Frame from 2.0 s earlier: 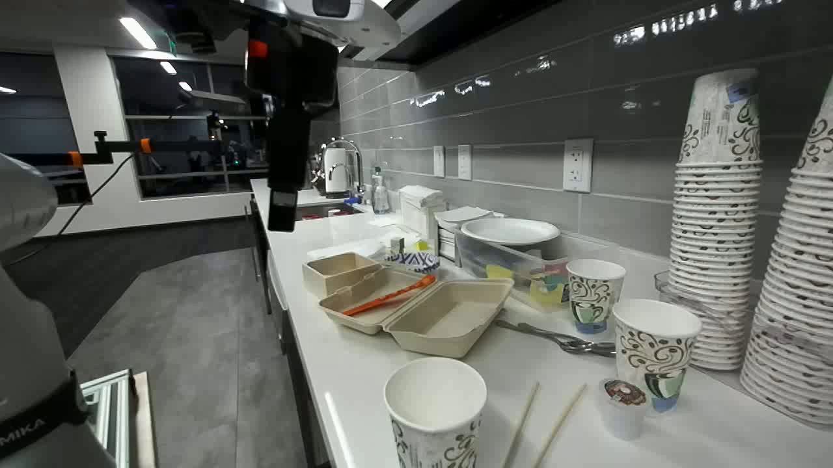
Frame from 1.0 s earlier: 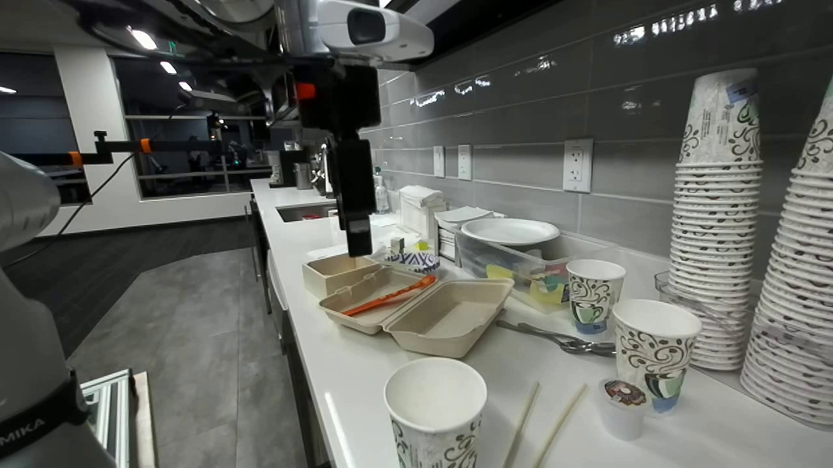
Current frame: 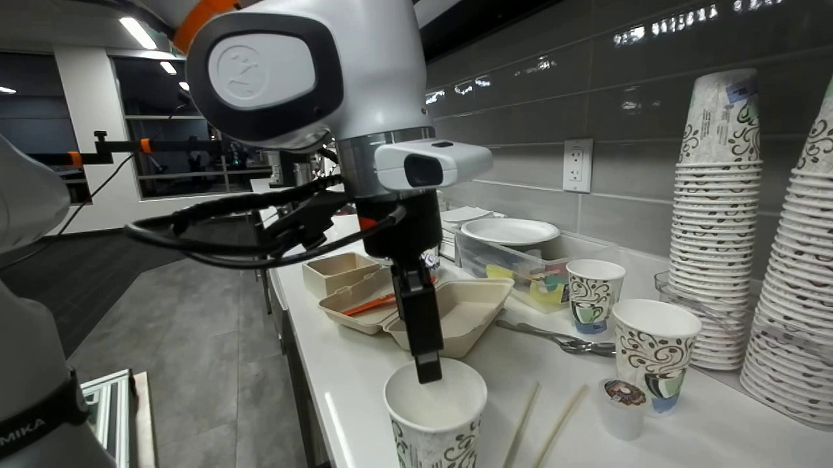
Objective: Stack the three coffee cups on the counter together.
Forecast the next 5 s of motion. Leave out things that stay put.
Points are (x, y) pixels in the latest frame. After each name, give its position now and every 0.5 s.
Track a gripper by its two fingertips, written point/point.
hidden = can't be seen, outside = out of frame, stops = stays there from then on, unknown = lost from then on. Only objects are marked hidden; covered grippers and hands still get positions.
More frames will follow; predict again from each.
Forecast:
patterned paper coffee cup: (436, 437) (437, 419) (438, 400) (489, 304) (535, 259) (550, 257) (607, 244) (658, 266) (676, 281) (665, 294) (652, 342)
gripper: (431, 377)/(419, 339) (438, 404)/(435, 391) (437, 376)/(437, 376) (478, 277)/(477, 276) (521, 239)/(521, 239) (533, 239)/(532, 239) (587, 229)/(586, 229) (637, 251)/(636, 251) (654, 266)/(653, 266) (642, 268)/(641, 268) (645, 277)/(619, 272)

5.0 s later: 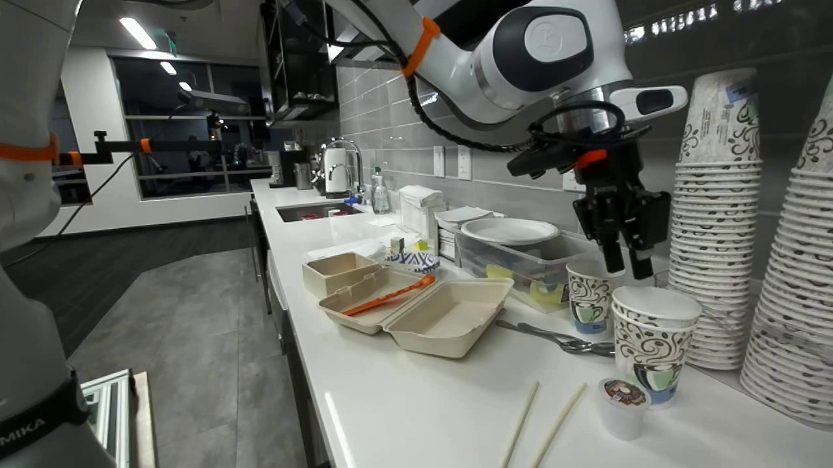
patterned paper coffee cup: (652, 342) (652, 342) (652, 342) (650, 342) (649, 322) (638, 267) (598, 223) (576, 214) (582, 222) (588, 230) (590, 249)
patterned paper coffee cup: (651, 351) (651, 351) (651, 351) (649, 352) (649, 333) (638, 277) (598, 232) (576, 222) (582, 230) (588, 237) (590, 257)
gripper: (645, 277)/(619, 272) (649, 298)/(600, 283) (638, 321)/(604, 308) (625, 327)/(616, 323) (630, 314)/(628, 313) (616, 252)/(614, 251) (569, 206)/(567, 205) (555, 204)/(553, 204) (561, 213)/(559, 213) (567, 224)/(564, 224) (592, 225)/(561, 224)

